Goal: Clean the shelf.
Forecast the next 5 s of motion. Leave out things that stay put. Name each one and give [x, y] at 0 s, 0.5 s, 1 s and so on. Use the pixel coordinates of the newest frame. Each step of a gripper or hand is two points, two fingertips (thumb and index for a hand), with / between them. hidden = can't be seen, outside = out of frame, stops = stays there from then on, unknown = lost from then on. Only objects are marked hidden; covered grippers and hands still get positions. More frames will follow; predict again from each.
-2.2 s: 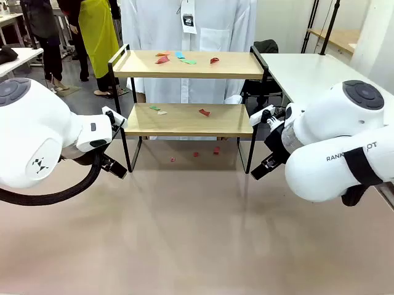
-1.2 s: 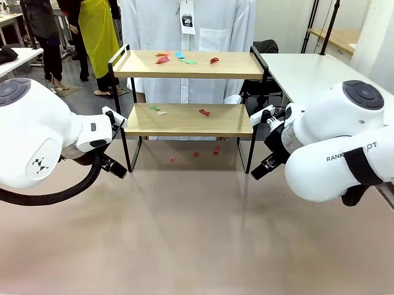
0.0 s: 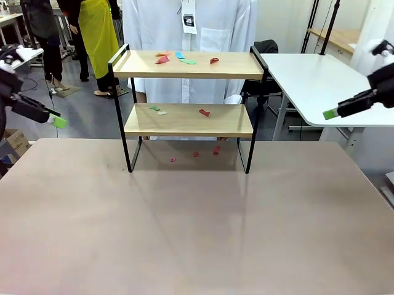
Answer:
hand on the left: [149, 126]/[147, 138] [150, 126]/[147, 138] [150, 126]/[147, 138] [150, 126]/[147, 138] [150, 126]/[147, 138] [150, 126]/[147, 138] [150, 126]/[147, 138] [129, 105]/[125, 114] [109, 84]/[103, 91] [99, 79]/[92, 85] [96, 82]/[90, 89]
hand on the right: [219, 129]/[219, 140] [219, 129]/[219, 140] [219, 129]/[219, 140] [219, 129]/[219, 140] [219, 129]/[219, 140] [219, 129]/[219, 140] [219, 129]/[219, 140] [218, 129]/[218, 140] [218, 129]/[218, 140] [221, 129]/[221, 140] [226, 129]/[226, 140]
robot's left gripper: [64, 126]/[60, 118] [52, 133]/[54, 126] [52, 129]/[54, 122] [52, 126]/[58, 116] [51, 129]/[58, 116] [52, 128]/[58, 114] [44, 119]/[51, 105] stops
robot's right gripper: [339, 108]/[325, 116] [343, 118]/[338, 125] [344, 118]/[337, 125] [344, 116]/[341, 125] [350, 105]/[347, 114] [351, 103]/[349, 112] [354, 97]/[352, 105] stops

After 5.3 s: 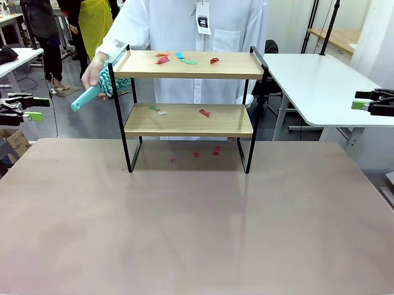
turquoise microfiber duster: [107, 81] [105, 79] [104, 77] [103, 75] [102, 74] [102, 74] [102, 75] [100, 76] stops
hand on the left: [94, 84]/[89, 91] [92, 84]/[87, 91] [91, 83]/[86, 90] [90, 82]/[85, 90] [89, 82]/[84, 89] [89, 82]/[84, 90] [89, 83]/[84, 90] [87, 84]/[83, 90] stops
hand on the right: [230, 129]/[230, 140] [226, 129]/[225, 140] [220, 129]/[220, 140] stops
robot's left gripper: [43, 117]/[50, 103] [43, 117]/[49, 102] [40, 81]/[39, 69] [60, 80]/[52, 67] [64, 81]/[53, 68] [84, 82]/[67, 70] [88, 96]/[64, 86] [87, 101]/[63, 91] [87, 103]/[73, 98] [86, 104]/[76, 100] [79, 101]/[76, 100]

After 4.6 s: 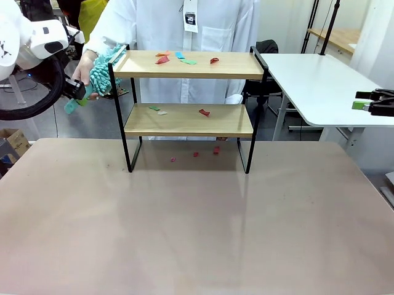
turquoise microfiber duster: [98, 76] [98, 75] [95, 78] [95, 79] [75, 93] [52, 136] [39, 180] [41, 184] stops
hand on the left: [85, 84]/[79, 90] [84, 82]/[81, 90] [102, 97]/[95, 104] [141, 119]/[137, 128] [150, 124]/[148, 136] stops
hand on the right: [219, 129]/[218, 140] [219, 129]/[218, 140] [219, 129]/[218, 140] [219, 129]/[218, 140] [219, 129]/[218, 140] [219, 129]/[218, 140] [219, 129]/[218, 140] [219, 129]/[218, 140] [201, 111]/[196, 120] [176, 89]/[169, 95] [174, 98]/[166, 106]
robot's left gripper: [84, 103]/[77, 101] [78, 100]/[74, 99] [76, 101]/[73, 100] [78, 101]/[74, 100] [58, 107]/[54, 106] outside outside outside stops

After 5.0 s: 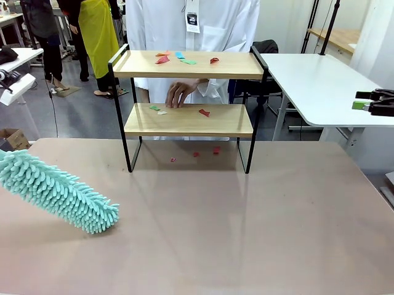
turquoise microfiber duster: [42, 186] [42, 186] [42, 186] [89, 169] [138, 151] [185, 129] [191, 125] [206, 112] [223, 109] [229, 111] [227, 114]
hand on the right: [174, 98]/[166, 106] [174, 98]/[166, 106] [174, 98]/[166, 106] [174, 98]/[166, 106] [174, 97]/[166, 104] [183, 94]/[178, 102] [215, 106]/[218, 117] [219, 129]/[218, 139] stops
robot's left gripper: outside outside outside outside [60, 142]/[62, 139] [127, 139]/[125, 137] [129, 141]/[128, 139] [168, 136]/[165, 135] [200, 131]/[196, 131] [209, 137]/[205, 137] [209, 143]/[205, 143]

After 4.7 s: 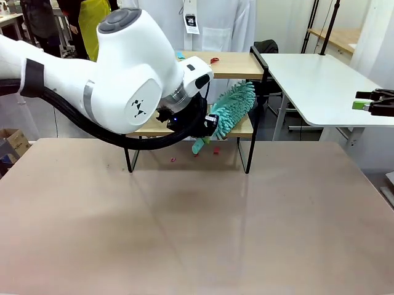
turquoise microfiber duster: [229, 113] [225, 115] [196, 113] [150, 112] [130, 112] [137, 111] [166, 111] [179, 132] [139, 151] [98, 170] [58, 189]
robot's left gripper: [208, 140]/[204, 140] [206, 145]/[202, 144] [181, 142]/[177, 142] [139, 145]/[134, 144] [119, 146]/[114, 145] [127, 144]/[122, 143] [137, 137]/[132, 135] [124, 149]/[122, 147] [66, 160]/[65, 158] outside outside

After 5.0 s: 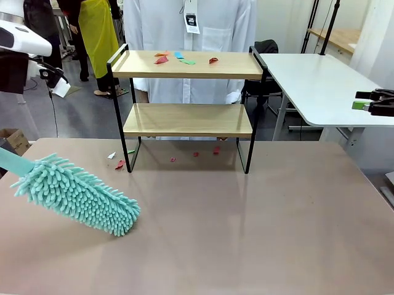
turquoise microfiber duster: [58, 189] [59, 188] [59, 187] [59, 187] [59, 187] [98, 186] [163, 185] [202, 180] [205, 171] [204, 163] [204, 161]
hand on the left: [151, 125]/[151, 137] [166, 123]/[163, 135] [183, 130]/[181, 140] [192, 135]/[191, 143] [192, 135]/[191, 143] [192, 135]/[191, 143] [192, 135]/[191, 144] [189, 132]/[188, 141] outside outside outside
hand on the right: [219, 129]/[219, 140] [220, 129]/[219, 139] [224, 128]/[224, 139] [229, 128]/[229, 139] [229, 128]/[229, 139] [226, 128]/[226, 139] [222, 129]/[222, 139] [222, 129]/[222, 140] stops
robot's left gripper: outside outside outside outside outside [2, 161]/[3, 159] [93, 185]/[92, 184] [157, 199]/[154, 199] [160, 197]/[157, 196] [171, 186]/[167, 186] [193, 181]/[189, 181]

